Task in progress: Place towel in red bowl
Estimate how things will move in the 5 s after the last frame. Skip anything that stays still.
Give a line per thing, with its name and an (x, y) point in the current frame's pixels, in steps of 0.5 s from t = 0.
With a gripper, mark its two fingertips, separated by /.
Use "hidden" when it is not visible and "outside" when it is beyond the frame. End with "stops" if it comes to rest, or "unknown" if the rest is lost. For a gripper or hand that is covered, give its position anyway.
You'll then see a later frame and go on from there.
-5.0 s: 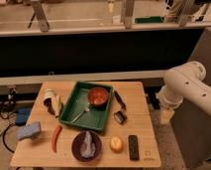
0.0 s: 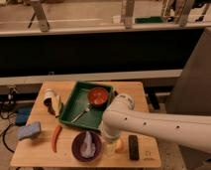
light blue towel: (88, 146) (88, 146) (88, 146) (88, 146) (88, 146) (88, 146) (88, 146) (88, 146) (88, 147) (88, 151) (87, 152)
purple bowl: (87, 146) (87, 146) (87, 146) (87, 146) (87, 146) (87, 146) (87, 146) (87, 146) (87, 148) (86, 151) (86, 153)
robot's right gripper: (108, 155)/(99, 129) (104, 159)/(95, 132) (99, 159)/(91, 138) (91, 155)/(87, 144) (93, 155)/(81, 131) (91, 153)/(77, 129) (91, 151)/(79, 128) (94, 152)/(83, 130) (93, 151)/(87, 133) (93, 152)/(87, 134) (93, 154)/(86, 132)

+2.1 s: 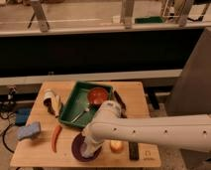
light blue towel: (88, 146) (88, 146) (88, 146) (88, 146) (88, 148) (88, 151) stops
purple bowl: (87, 146) (87, 146) (87, 146) (87, 146) (87, 148) (86, 152) stops
robot's right gripper: (93, 155)/(80, 130) (91, 153)/(77, 129) (91, 151)/(79, 129) (94, 153)/(84, 130) (93, 151)/(87, 133) (94, 153)/(87, 133) (93, 154)/(86, 132) (91, 155)/(84, 136) (89, 153)/(84, 140) (91, 155)/(84, 139) (92, 159)/(80, 136)

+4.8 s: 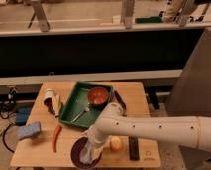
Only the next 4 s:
light blue towel: (87, 152) (87, 152) (86, 151) (85, 151) (85, 150) (84, 150) (83, 149) (82, 148) (81, 148)
robot's right gripper: (92, 159)/(81, 135) (91, 158)/(81, 138) (91, 157)/(83, 138) (91, 153)/(86, 141) (89, 146)/(89, 144) (88, 144)/(88, 142) (88, 144)/(86, 140) (86, 143)/(84, 139) (85, 142)/(83, 138)

